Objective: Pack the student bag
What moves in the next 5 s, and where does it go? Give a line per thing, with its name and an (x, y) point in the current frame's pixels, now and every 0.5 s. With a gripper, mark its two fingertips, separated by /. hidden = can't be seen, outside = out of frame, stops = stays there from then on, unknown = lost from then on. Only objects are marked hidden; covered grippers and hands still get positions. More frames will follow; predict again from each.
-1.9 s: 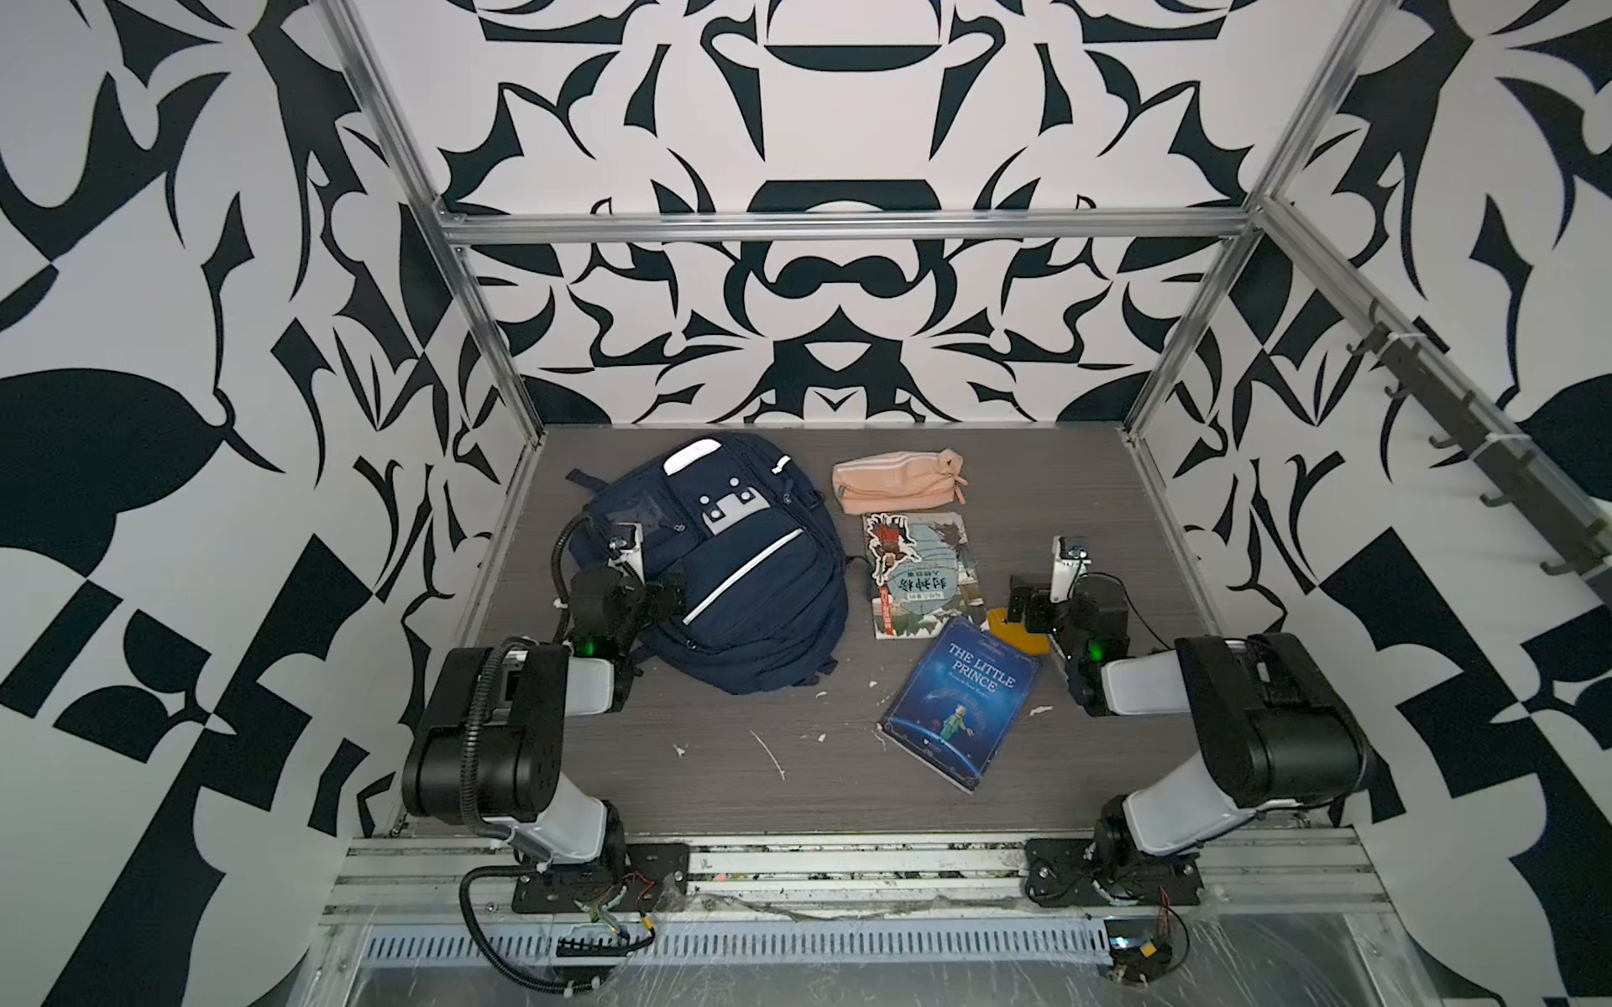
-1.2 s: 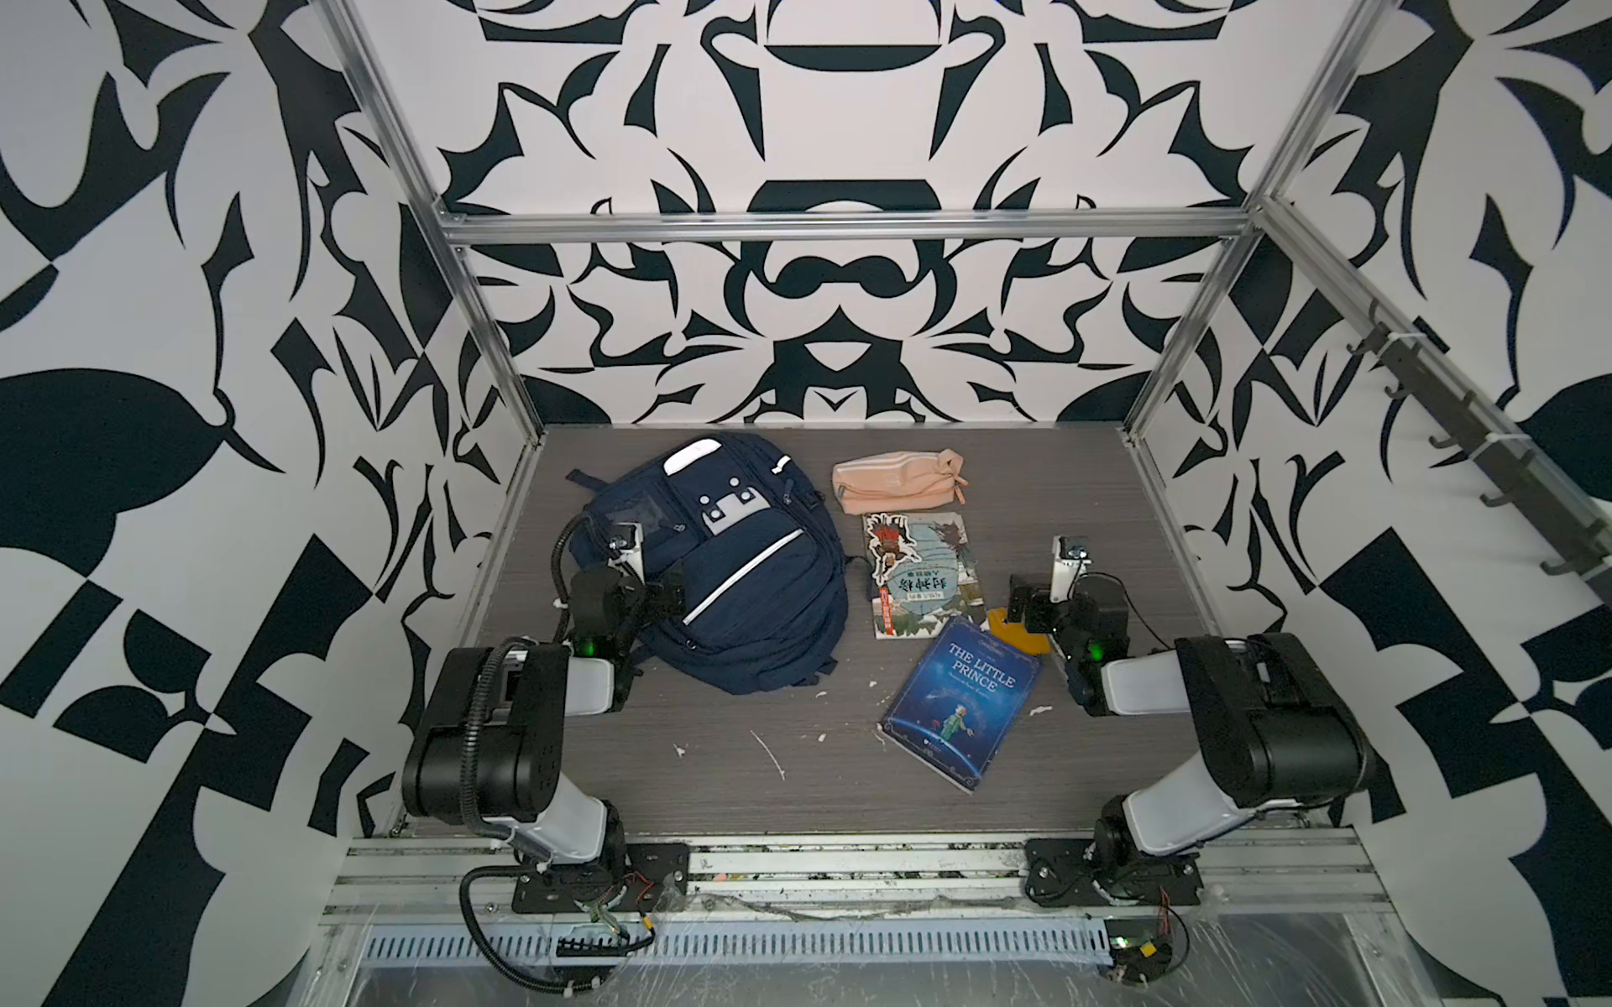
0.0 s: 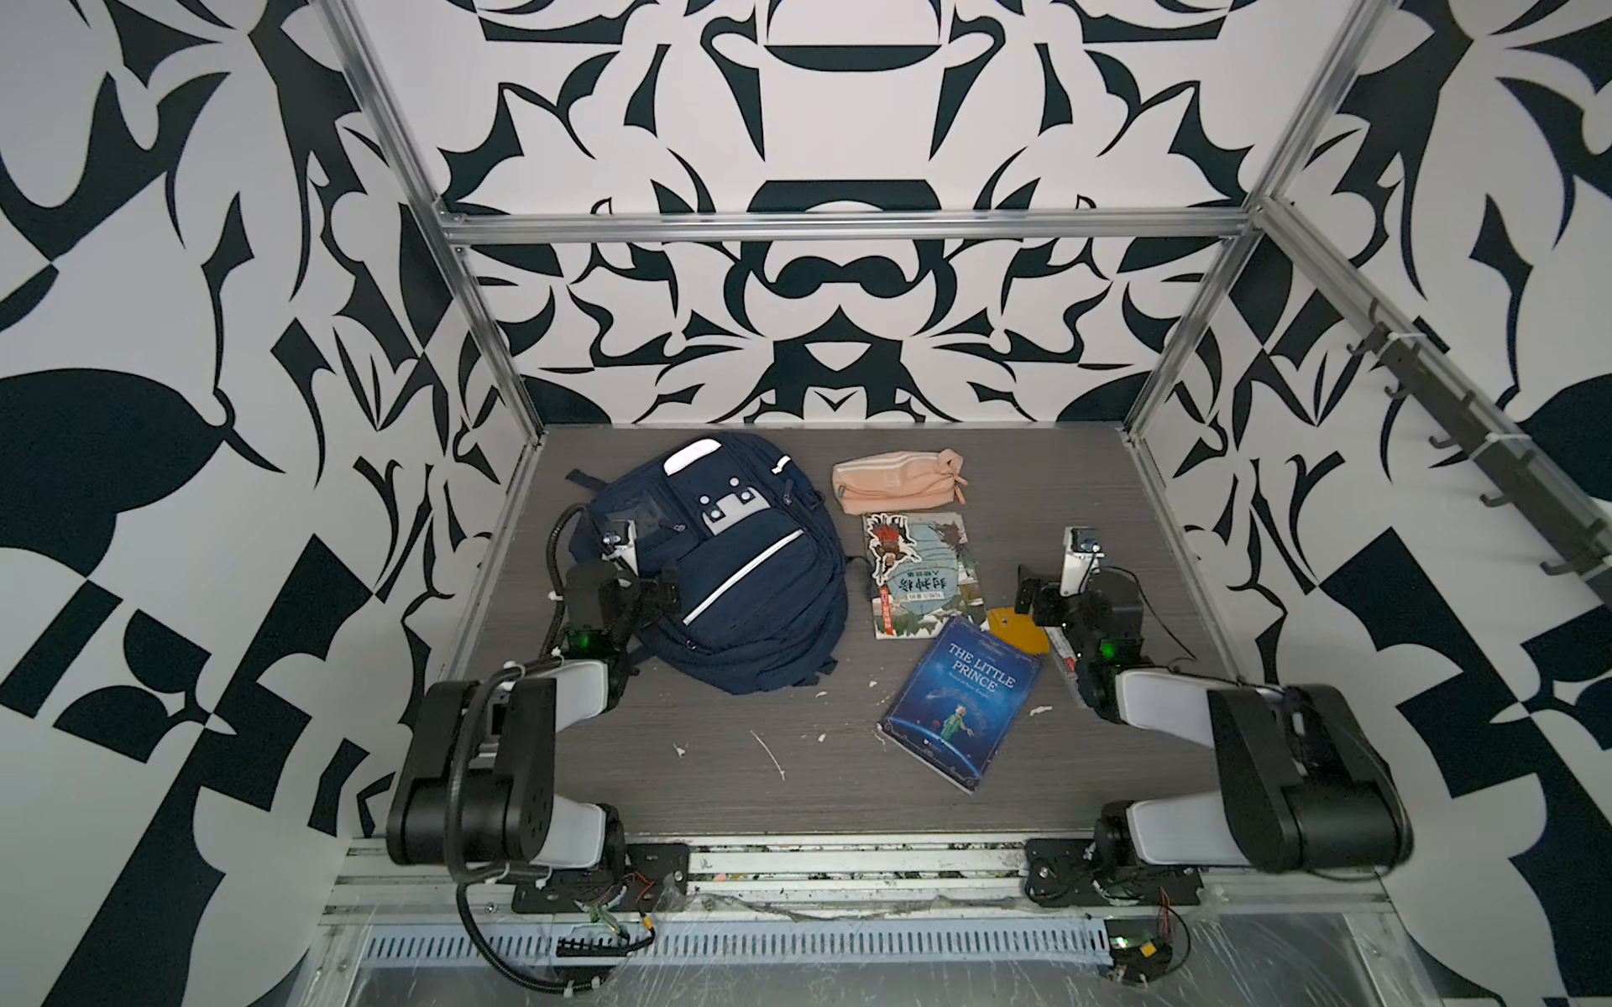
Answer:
navy blue backpack: (713, 561) (713, 561) (713, 561) (708, 556) (703, 550) (705, 559) (703, 599) (703, 599) (703, 599) (705, 604) (710, 614)
left gripper: (678, 584)/(678, 604) (735, 566)/(739, 599) (820, 591)/(805, 618) (858, 598)/(835, 616) (847, 583)/(829, 597) (811, 602)/(793, 609) (809, 655)/(796, 662) (803, 619)/(791, 627) (811, 634)/(797, 646) stops
right gripper: (1020, 577)/(1017, 609) (1020, 559)/(1012, 595) (1002, 560)/(987, 595) (979, 570)/(963, 602) (962, 569)/(947, 603) (950, 546)/(934, 582) (874, 561)/(861, 592) (859, 569)/(849, 597) (902, 578)/(890, 608) (919, 581)/(920, 614) (922, 579)/(950, 619)

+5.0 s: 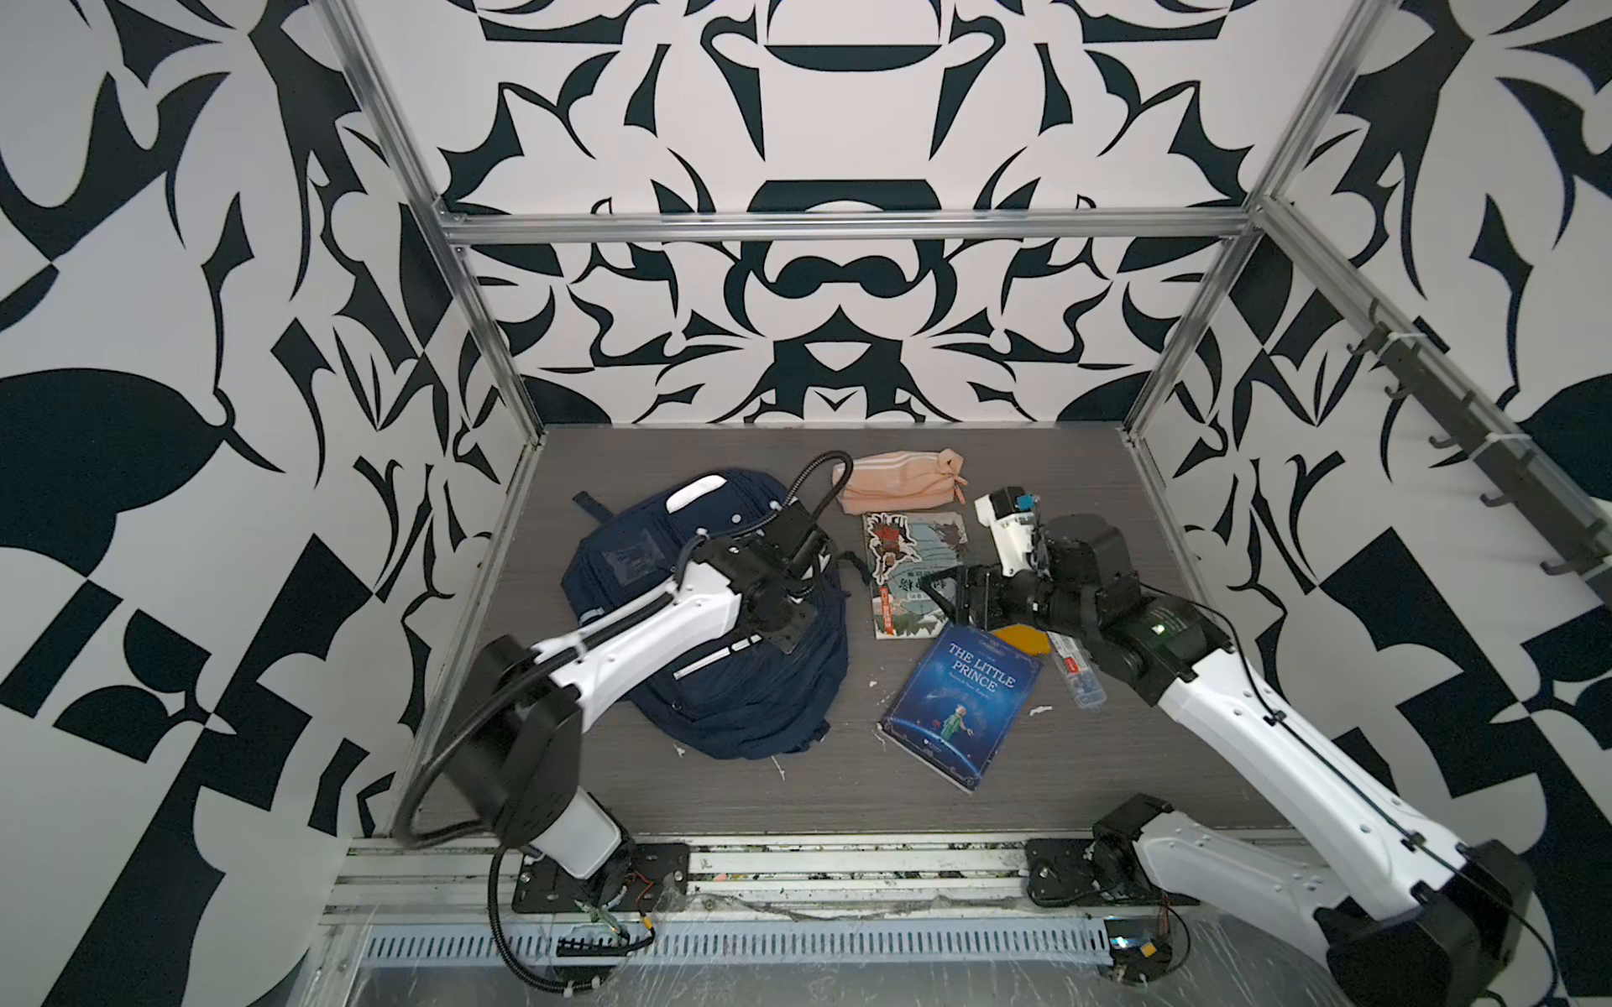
navy blue backpack: (710, 614) (748, 652) (748, 695) (751, 705) (750, 701) (749, 697) (748, 692) (744, 660) (740, 628) (744, 600) (750, 588)
left gripper: (803, 637)/(791, 650) (756, 670)/(746, 677) (748, 687)/(738, 695) (751, 687)/(741, 695) (752, 683)/(742, 691) (754, 679)/(744, 686) (756, 675)/(746, 682) (768, 620)/(758, 629) (781, 566)/(771, 576) (793, 522)/(783, 532) (791, 507)/(781, 517)
right gripper: (922, 579)/(950, 619) (899, 609)/(944, 644) (887, 644)/(937, 662) (879, 657)/(927, 667) (884, 659)/(926, 670) (889, 660)/(925, 672) (894, 662)/(924, 675) (876, 667)/(897, 680) (857, 672)/(870, 684) (830, 693)/(839, 702) (792, 700)/(801, 708)

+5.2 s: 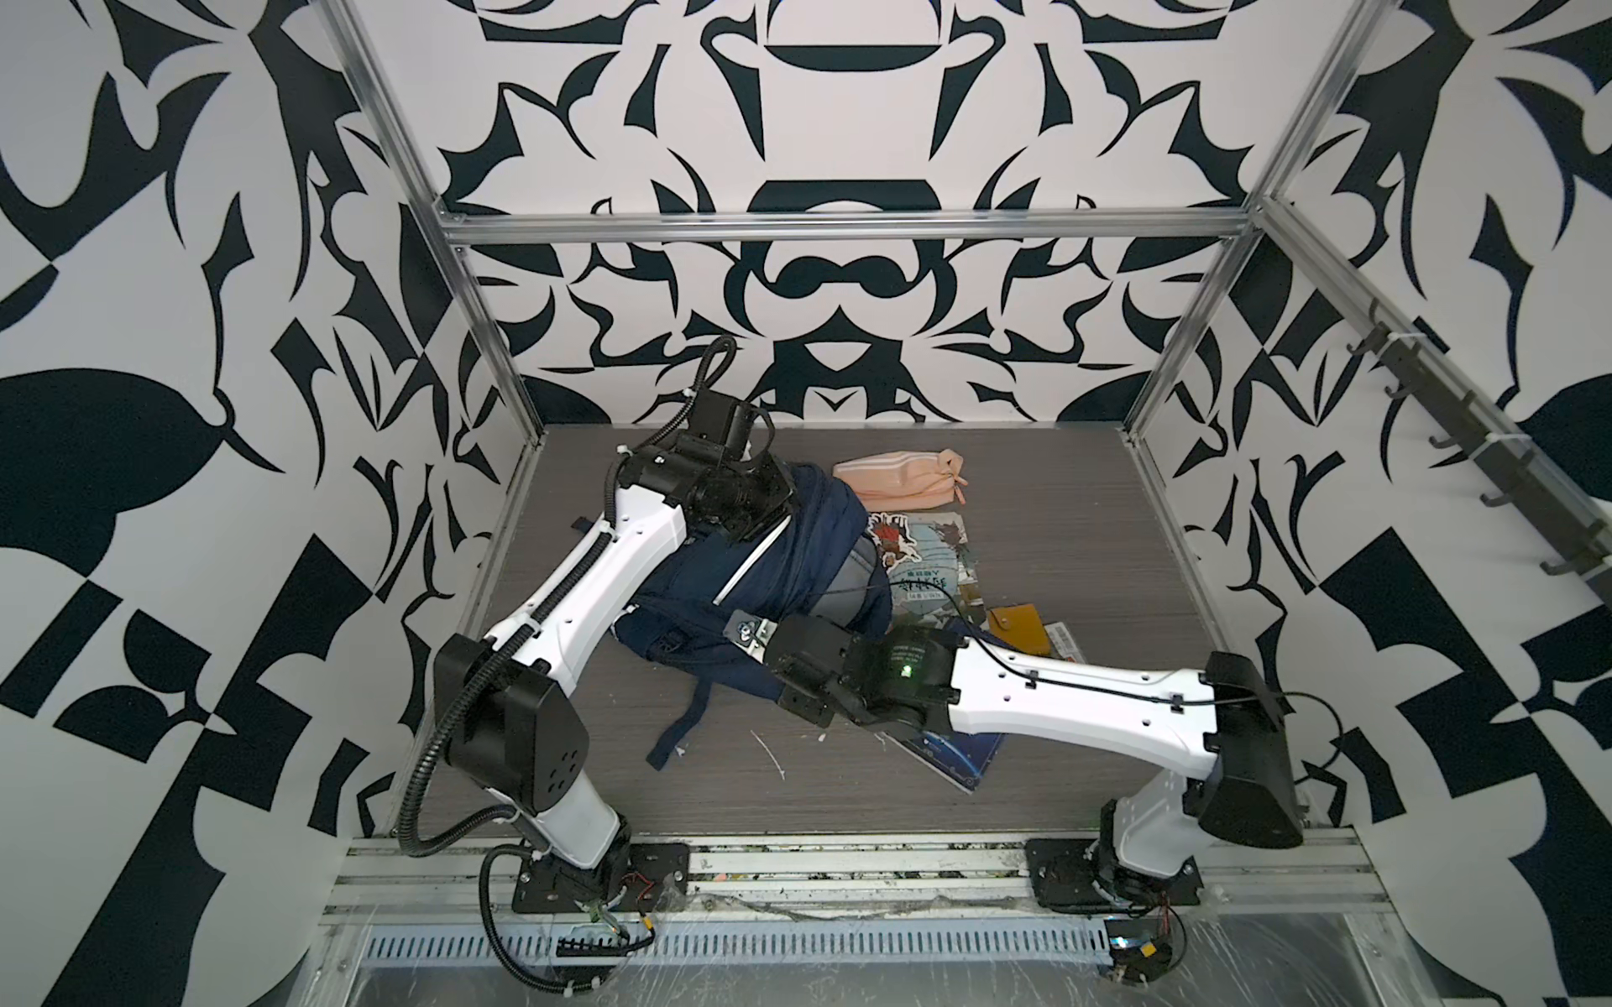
navy blue backpack: (751, 584) (751, 584) (753, 584) (752, 576) (750, 572) (747, 586) (744, 600) (748, 601) (744, 600) (741, 607) (736, 628)
left gripper: (788, 503)/(778, 514) (798, 506)/(788, 516) (803, 506)/(793, 516) (802, 510)/(792, 520) (784, 501)/(775, 512) (777, 505)/(770, 516) (773, 516)/(766, 526) (763, 516)/(758, 526) (712, 508)/(709, 520) (706, 514)/(704, 527) (731, 537)/(728, 548)
right gripper: (778, 697)/(786, 705) (778, 707)/(788, 715) (778, 717)/(788, 725) (740, 707)/(750, 716) (729, 698)/(751, 721) (828, 640)/(850, 672) (909, 593)/(921, 621) (903, 600)/(907, 620) (914, 606)/(916, 621) (915, 607)/(917, 622) (943, 604)/(949, 634)

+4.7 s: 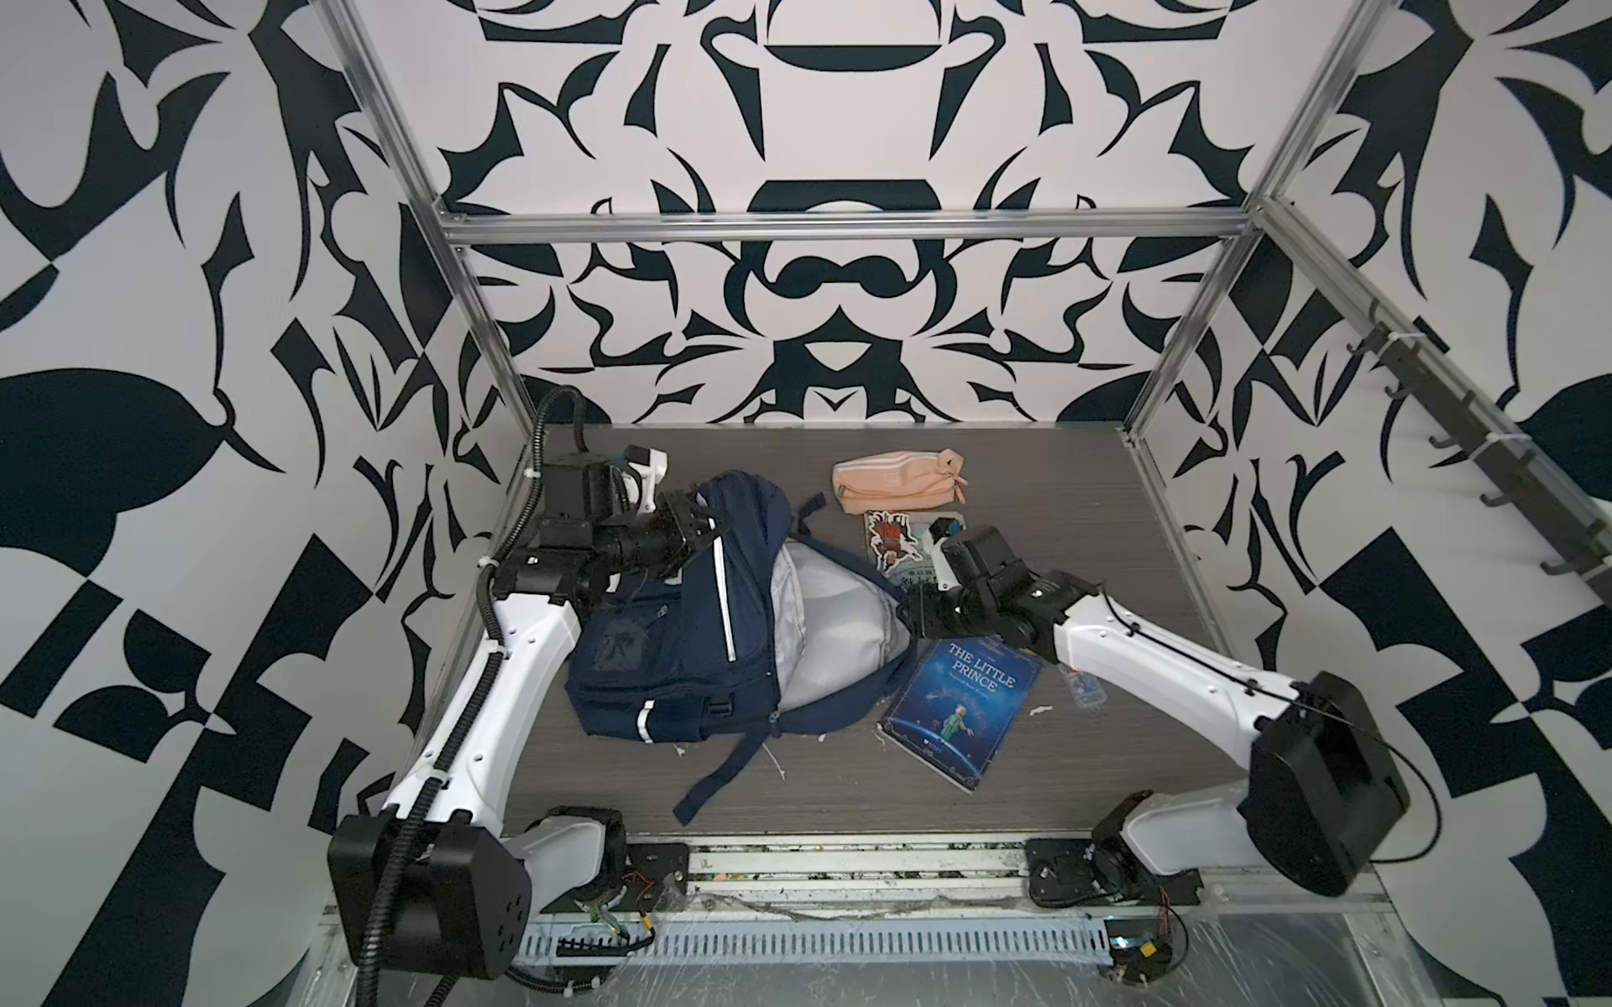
navy blue backpack: (733, 619) (738, 634) (738, 644) (755, 640) (764, 639) (766, 639) (776, 644) (788, 651) (801, 657) (791, 644) (785, 636)
colorful illustrated book: (922, 574) (927, 571) (927, 571) (929, 571) (921, 573) (946, 546) (932, 578) (907, 628) (882, 677) (875, 661) (868, 650)
blue Little Prince book: (960, 702) (960, 702) (960, 702) (966, 707) (967, 707) (959, 732) stops
left gripper: (713, 526)/(710, 539) (743, 544)/(741, 554) (751, 559)/(748, 569) (763, 553)/(761, 563) (770, 551)/(767, 561) (771, 547)/(768, 557) (782, 548)/(780, 559) (797, 551)/(794, 561) (811, 554)/(809, 564) (801, 546)/(799, 556) (796, 540)/(793, 550)
right gripper: (902, 599)/(909, 627) (970, 607)/(975, 639) (998, 541)/(985, 574) (972, 537)/(978, 559) (963, 560)/(971, 574) (980, 540)/(984, 551) (959, 554)/(963, 564) (927, 579)/(932, 589) (894, 604)/(902, 614) (930, 598)/(948, 619) (932, 612)/(949, 634)

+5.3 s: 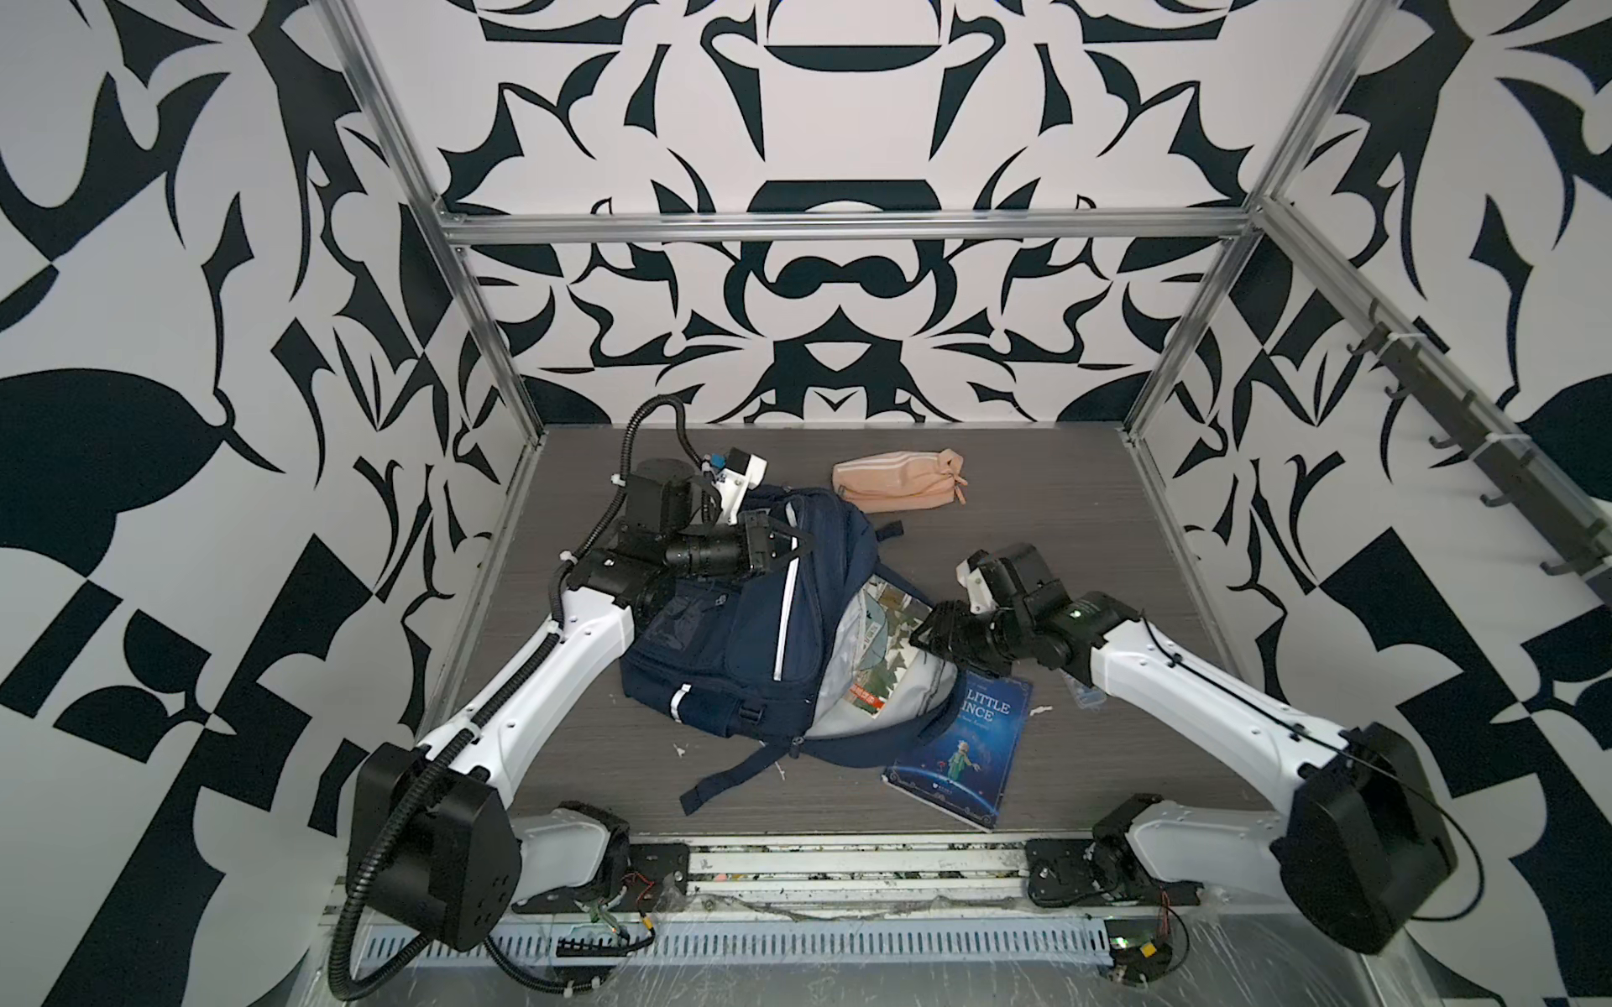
navy blue backpack: (783, 634) (781, 632) (769, 630) (760, 638) (756, 626) (747, 617) (759, 621) (769, 630) stops
colorful illustrated book: (864, 647) (841, 642) (815, 635) hidden (806, 622) (827, 628) (851, 639) (861, 652) (835, 655) (811, 655) (797, 655)
right gripper: (912, 632)/(922, 647) (882, 624)/(892, 637) (867, 613)/(875, 625) (854, 605)/(861, 618) (853, 595)/(861, 608) (848, 583)/(858, 596) (863, 581)/(873, 594) (888, 600)/(898, 612) (876, 620)/(886, 630) (857, 624)/(867, 634) (846, 622)/(857, 632)

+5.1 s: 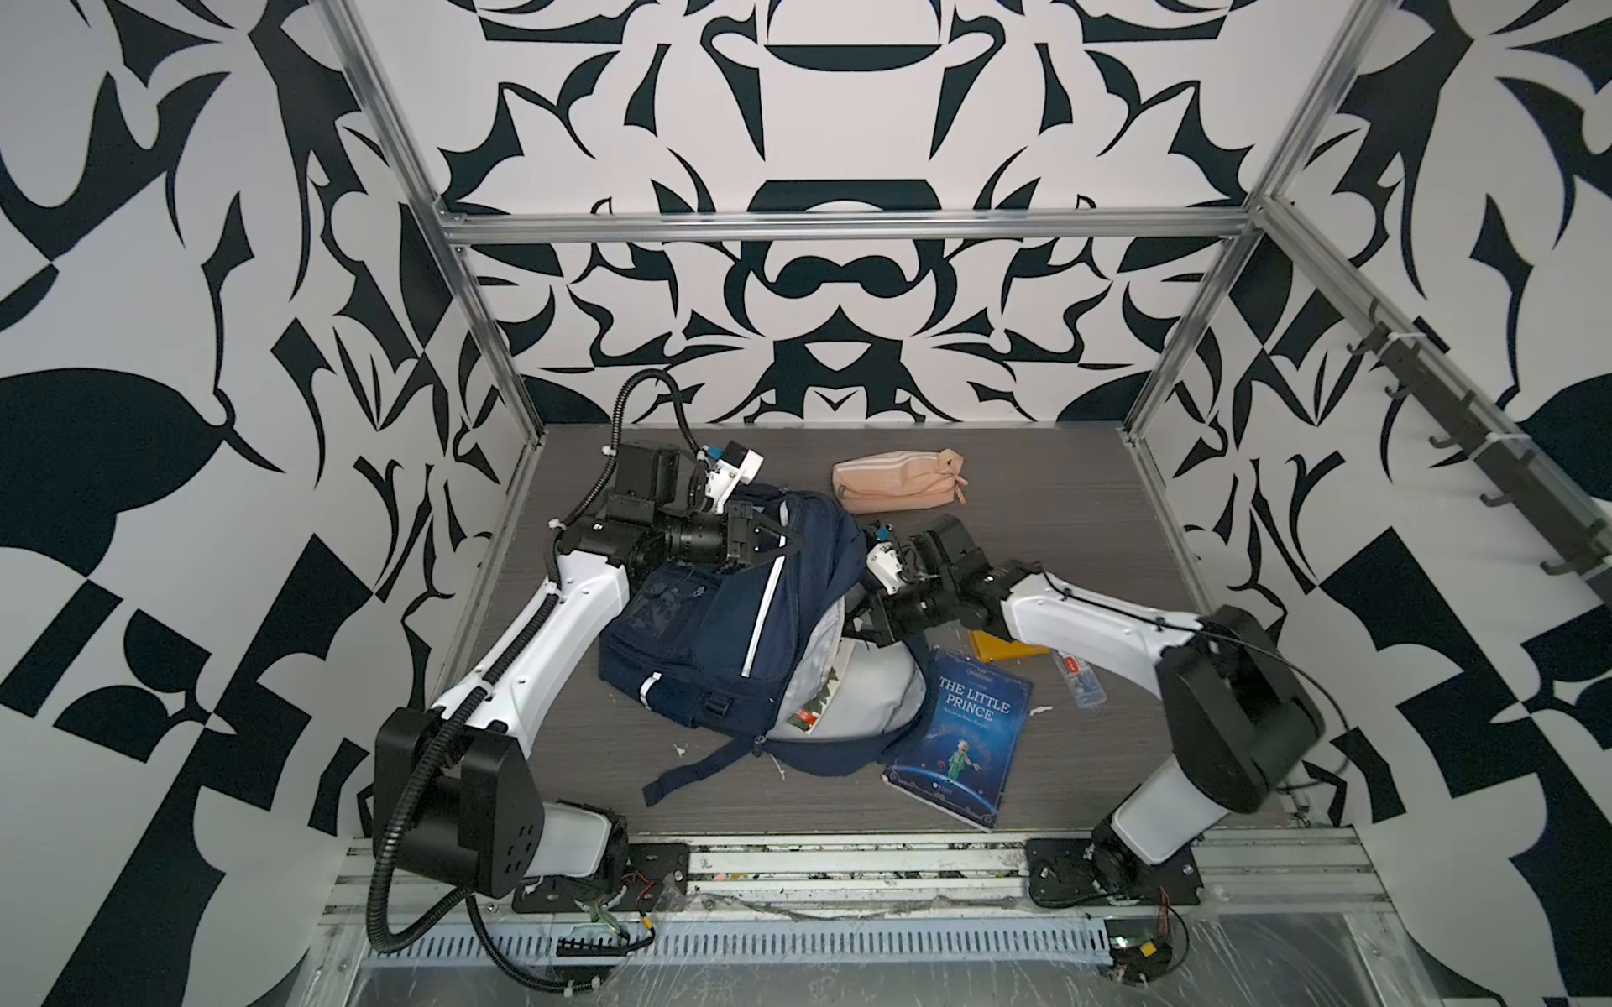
navy blue backpack: (763, 637) (760, 634) (761, 631) (756, 629) (756, 629) (750, 627) (742, 623) (731, 622) stops
colorful illustrated book: (793, 655) (808, 644) (830, 645) (828, 647) (827, 647) (820, 645) (810, 641) hidden hidden hidden hidden
left gripper: (783, 536)/(781, 546) (780, 535)/(778, 545) (777, 532)/(775, 542) (776, 534)/(773, 544) (776, 534)/(773, 544) (771, 534)/(769, 545) (764, 536)/(761, 546) (828, 588)/(820, 601) (939, 675)/(922, 692) (944, 702)/(929, 712) (947, 705)/(932, 715)
right gripper: (844, 622)/(854, 632) (842, 599)/(852, 609) (848, 586)/(859, 598) (859, 590)/(873, 609) (870, 611)/(888, 638) (876, 610)/(894, 641) (878, 595)/(894, 627) (933, 625)/(938, 659) (1023, 685)/(1010, 720) (1015, 707)/(1007, 728) (1017, 707)/(1012, 728)

